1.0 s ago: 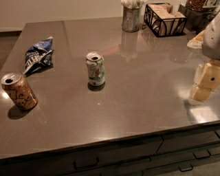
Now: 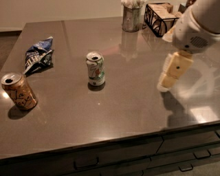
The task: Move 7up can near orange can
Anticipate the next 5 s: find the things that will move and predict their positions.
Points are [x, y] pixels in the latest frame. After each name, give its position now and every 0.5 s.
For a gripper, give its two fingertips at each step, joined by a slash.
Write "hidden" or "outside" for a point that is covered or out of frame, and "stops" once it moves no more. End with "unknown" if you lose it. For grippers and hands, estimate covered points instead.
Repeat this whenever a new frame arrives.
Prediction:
7up can: [96, 69] [96, 69] [96, 69] [96, 69] [96, 69] [96, 69] [89, 71] [78, 74] [68, 76] [60, 81] [54, 84]
robot gripper: [162, 89]/[164, 38] [133, 85]/[139, 37] [105, 80]/[114, 36] [98, 80]/[108, 39] [91, 80]/[102, 42] [89, 74]/[96, 53] [81, 74]/[87, 58] [69, 76]/[76, 60] [58, 79]/[66, 62] [49, 84]/[57, 66] [44, 88]/[51, 70]

